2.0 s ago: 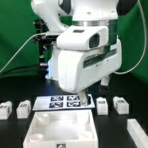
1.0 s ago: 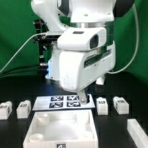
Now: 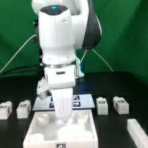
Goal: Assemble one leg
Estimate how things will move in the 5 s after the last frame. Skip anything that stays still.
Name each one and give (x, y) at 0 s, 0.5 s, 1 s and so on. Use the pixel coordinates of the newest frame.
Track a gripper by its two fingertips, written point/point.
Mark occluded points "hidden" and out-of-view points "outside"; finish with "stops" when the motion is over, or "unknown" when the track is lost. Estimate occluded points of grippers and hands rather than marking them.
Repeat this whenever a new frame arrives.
white square tabletop: (62, 130) (63, 130) (67, 131) (71, 132) (91, 134) (102, 137) stops
robot gripper: (65, 124)/(64, 111) (65, 120)/(64, 114) (67, 119)/(67, 115) (72, 119)/(71, 115) (90, 122)/(89, 119) (101, 126)/(100, 122) (100, 129)/(100, 120) (99, 132)/(99, 118) (99, 133)/(99, 118) (100, 120)/(98, 108) (108, 107)/(127, 95)

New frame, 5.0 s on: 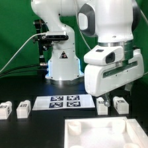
white table leg with tags: (121, 105) (121, 105) (121, 105) (121, 105) (121, 105) (121, 105) (121, 105) (122, 105) (122, 105) (119, 89) (116, 87)
robot gripper: (108, 107)/(127, 95) (112, 103)/(139, 99) (112, 103)/(139, 99) (111, 105)/(137, 101) (110, 106)/(135, 104) (109, 109)/(134, 107) (113, 109)/(132, 108) (116, 109)/(129, 108) (116, 109)/(129, 108) (113, 92)/(128, 89) (109, 86)/(125, 82)

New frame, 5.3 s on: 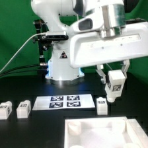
white table leg with tags: (115, 85) (109, 95) (107, 104) (121, 110) (130, 119) (133, 126) (133, 130) (133, 133) stops
robot gripper: (107, 83)/(123, 79) (100, 91)/(117, 87) (98, 99)/(115, 96) (111, 106)/(130, 101) (121, 114)/(140, 109) (124, 121)/(142, 116) (124, 125)/(143, 120) (124, 129)/(143, 124) (118, 131)/(147, 124) (117, 134)/(147, 126) (116, 134)/(147, 125)

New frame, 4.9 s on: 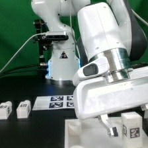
robot gripper: (116, 136)/(147, 128) (117, 126)/(147, 115) (119, 128)/(147, 115) (120, 133)/(147, 120) (124, 130)/(142, 123) (124, 128)/(140, 130) (124, 126)/(140, 136) (125, 126)/(143, 137) (121, 128)/(147, 134) (116, 135)/(147, 127) (126, 133)/(144, 129)

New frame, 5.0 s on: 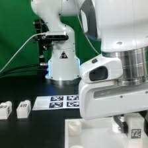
robot gripper: (126, 133)/(144, 129) (124, 129)/(140, 135) (123, 126)/(141, 140) (121, 127)/(144, 137) (120, 131)/(146, 131) (119, 132)/(146, 129) (121, 130)/(139, 133) (126, 127)/(136, 137) (120, 125)/(144, 137) (115, 128)/(147, 131) (117, 128)/(145, 131)

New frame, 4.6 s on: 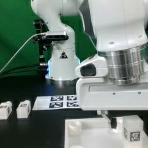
white square tabletop: (103, 138) (103, 138) (103, 138) (103, 138) (103, 138) (102, 138) (102, 138) (102, 137) (99, 136) (96, 134) (96, 136)
white table leg with tags: (133, 134) (132, 134) (132, 134) (131, 134) (132, 134) (132, 134) (133, 134) (131, 134) (126, 134) (122, 133) (123, 133)
robot gripper: (114, 129)/(147, 129) (117, 127)/(144, 131) (120, 126)/(141, 133) (123, 124)/(137, 135) (122, 125)/(141, 136) (120, 125)/(144, 137) (114, 131)/(147, 132) (118, 132)/(142, 132) (116, 131)/(135, 133) (112, 130)/(131, 135) (108, 122)/(145, 127)

